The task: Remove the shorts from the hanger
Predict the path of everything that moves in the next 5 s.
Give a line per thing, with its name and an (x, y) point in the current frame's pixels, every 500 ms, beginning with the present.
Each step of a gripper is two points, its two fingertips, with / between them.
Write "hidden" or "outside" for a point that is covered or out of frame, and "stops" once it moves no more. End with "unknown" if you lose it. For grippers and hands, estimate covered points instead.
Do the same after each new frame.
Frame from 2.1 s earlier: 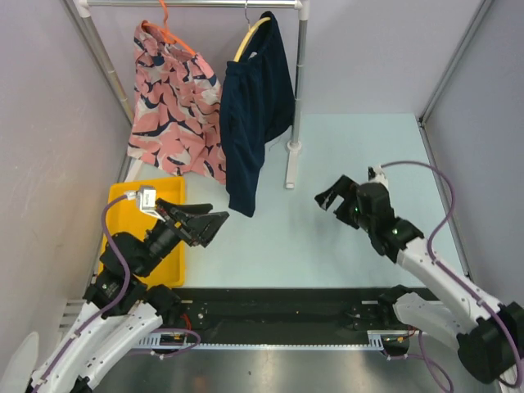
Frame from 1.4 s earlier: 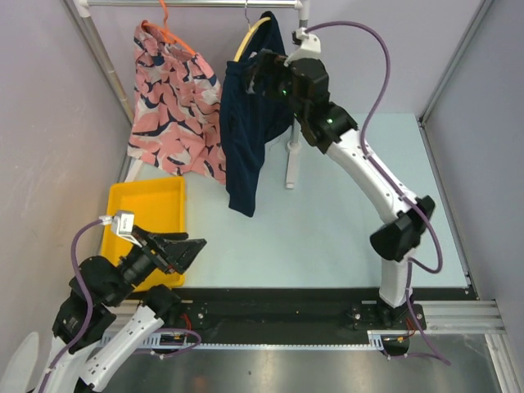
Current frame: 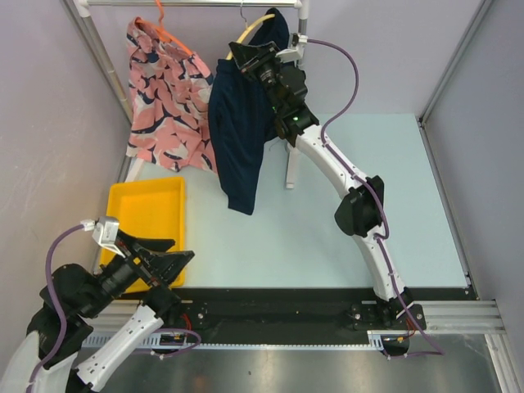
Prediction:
navy shorts: (246, 109) (246, 108) (246, 116) (255, 169) (262, 201) (262, 207) (262, 208) (260, 206) stops
yellow hanger: (248, 41) (244, 37) (242, 51) (253, 114) (259, 154) (256, 166) (257, 168) (245, 174) (241, 172) (250, 165) (251, 171)
pink patterned shorts: (170, 106) (171, 106) (174, 110) (179, 114) stops
robot's left gripper: (175, 240)/(192, 250) (183, 239)/(200, 249) (185, 235)/(200, 246) (200, 222)/(214, 235) (241, 207)/(255, 210) (249, 202)/(260, 203) (258, 206)/(258, 206) (247, 212)/(247, 212) (241, 214)/(247, 215) (243, 227)/(259, 233) (249, 232)/(252, 233)
robot's right gripper: (231, 44)/(233, 46) (228, 44)/(229, 45) (228, 61)/(229, 62) (243, 131)/(245, 131) (255, 182)/(256, 182) (252, 183)/(253, 184) (252, 185)/(253, 186) (242, 189)/(243, 190) (238, 188)/(239, 188) (246, 175)/(247, 176) (241, 180)/(252, 187)

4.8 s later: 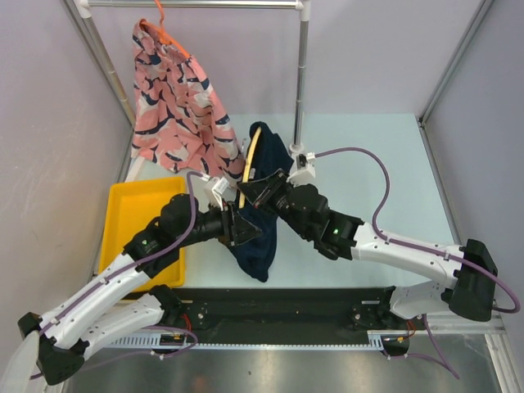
navy shorts: (260, 201) (260, 205) (259, 209) (264, 210) (264, 210) (266, 210) (268, 210) (273, 211) (282, 215) (287, 221) (289, 224)
yellow hanger: (249, 169) (255, 175) (261, 181) (263, 189) (263, 190) (264, 191) (268, 189) (277, 187) (297, 185) (290, 201) (263, 219)
robot's left gripper: (255, 228)/(260, 230) (242, 236)/(244, 238) (248, 245)/(250, 248) (227, 221)/(239, 233) (232, 218)/(243, 224) (235, 226)/(247, 234) (243, 229)/(243, 229) (239, 237)/(239, 237) (238, 236)/(238, 236) (247, 236)/(247, 236) (266, 228)/(266, 228)
robot's right gripper: (240, 184)/(242, 185) (254, 175)/(269, 182) (244, 191)/(254, 194) (247, 193)/(247, 193) (247, 194)/(247, 194) (248, 194)/(248, 194) (249, 194)/(249, 194) (269, 174)/(269, 174) (304, 163)/(304, 163) (311, 163)/(311, 163) (245, 209)/(245, 209)

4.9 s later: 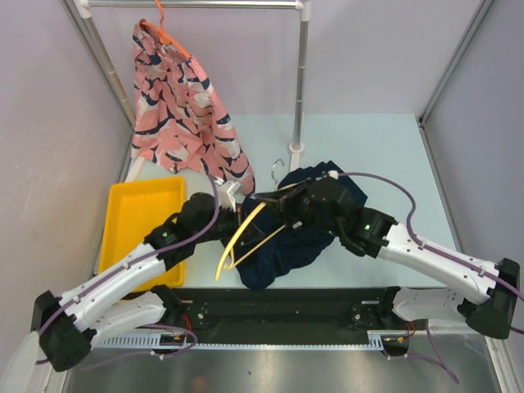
yellow hanger: (262, 223) (268, 205) (273, 187) (250, 198) (236, 204) (233, 192) (222, 195) (228, 200) (268, 196) (282, 143) (265, 80)
robot's left gripper: (263, 234)/(263, 234) (262, 218)/(262, 218) (243, 211)/(254, 214) (245, 228)/(250, 239) (253, 234)/(253, 234) (255, 219)/(255, 219) (244, 201)/(244, 201) (239, 208)/(240, 203) (203, 215)/(213, 215) (180, 229)/(196, 230) (168, 234)/(184, 236)
robot's right gripper: (256, 197)/(256, 198) (266, 214)/(266, 214) (258, 201)/(258, 201) (231, 211)/(231, 211) (225, 215)/(230, 215) (252, 244)/(274, 238) (245, 271)/(266, 256) (252, 257)/(253, 256) (295, 259)/(297, 258) (312, 185)/(315, 185) (279, 136)/(281, 136)

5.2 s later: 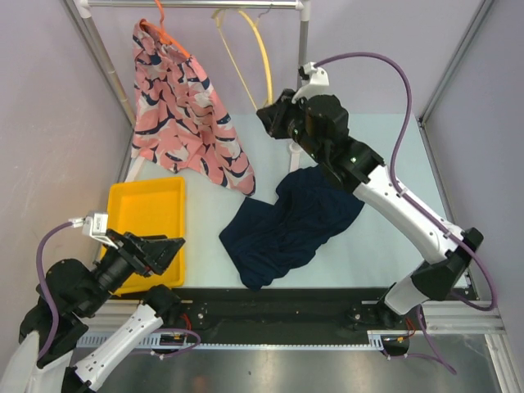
navy shorts: (288, 224) (288, 224) (288, 224) (288, 224) (288, 224) (288, 224) (288, 224) (287, 224) (269, 236) (264, 241) (264, 243)
yellow hanger: (248, 53) (270, 56) (272, 67) (257, 61) (260, 60) (262, 61) stops
robot's left gripper: (166, 235)/(182, 237) (162, 237)/(178, 240) (168, 240)/(184, 244) (217, 252)/(234, 255) (227, 257)/(240, 259) (219, 263)/(230, 264) (213, 264)/(224, 265) (212, 266)/(223, 266) (212, 264)/(225, 263) (202, 256)/(216, 253) (223, 272)/(245, 263)
robot's right gripper: (261, 111)/(263, 111) (275, 98)/(277, 99) (271, 101)/(280, 104) (283, 141)/(312, 146) (323, 193)/(351, 201) (351, 199)/(373, 213) (355, 200)/(365, 207) (351, 201)/(351, 201) (276, 225)/(276, 225) (234, 276)/(252, 269) (279, 240)/(303, 238)

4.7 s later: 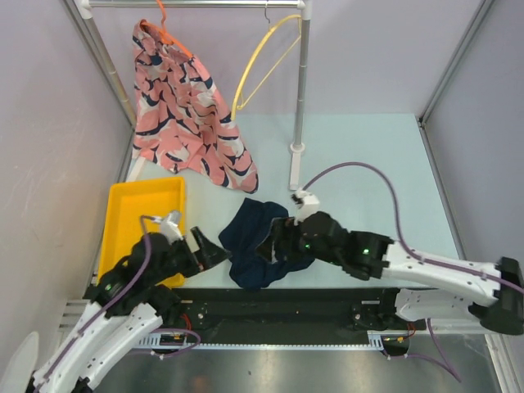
navy shorts: (263, 243) (264, 243) (262, 240) (211, 219) (141, 213) (143, 231) (147, 243) stops
robot's left gripper: (212, 261)/(230, 253) (232, 275)/(252, 265) (252, 260)/(252, 260) (207, 200)/(208, 200) (151, 193)/(153, 192) (152, 206)/(154, 205) (132, 247)/(148, 220) (171, 231)/(187, 212) (214, 239)/(230, 234) (220, 251)/(236, 248) (217, 250)/(235, 249)
robot's right gripper: (257, 249)/(280, 245) (287, 243)/(311, 242) (292, 246)/(316, 245) (303, 245)/(327, 246) (298, 244)/(321, 245) (299, 242)/(322, 244) (293, 241)/(317, 242) (283, 244)/(306, 243) (237, 199)/(261, 192) (188, 106)/(218, 96) (195, 95)/(220, 87)

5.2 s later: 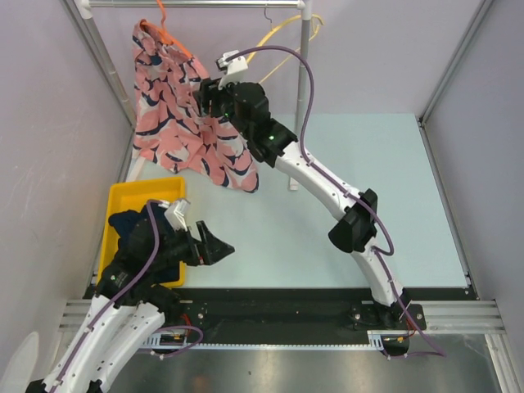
yellow hanger: (273, 59) (265, 59) (273, 59) (272, 61) (267, 61) (268, 62) (267, 62) (266, 63) stops
pink patterned shorts: (185, 115) (181, 125) (185, 141) (196, 138) (197, 135) (206, 126) (208, 143) (224, 202) (241, 226) (255, 238) (256, 243)
orange hanger: (172, 43) (166, 51) (169, 51) (168, 49) (172, 45) (178, 38) (173, 68) (200, 142) (225, 179) (247, 201) (245, 205)
robot's left gripper: (215, 249)/(233, 248) (209, 250)/(229, 250) (203, 250)/(222, 252) (200, 254)/(220, 254) (200, 254)/(220, 254) (200, 254)/(221, 253) (201, 254)/(221, 252) (199, 254)/(218, 253) (204, 227)/(222, 225) (221, 196)/(236, 189) (229, 186)/(241, 181)
robot's right gripper: (194, 93)/(212, 88) (181, 98)/(185, 96) (175, 83)/(180, 82) (176, 67)/(181, 66) (183, 53)/(189, 52) (195, 38)/(201, 37) (178, 74)/(184, 71) (203, 149)/(208, 146) (252, 196)/(256, 193) (272, 205)/(276, 202) (272, 210)/(276, 207)

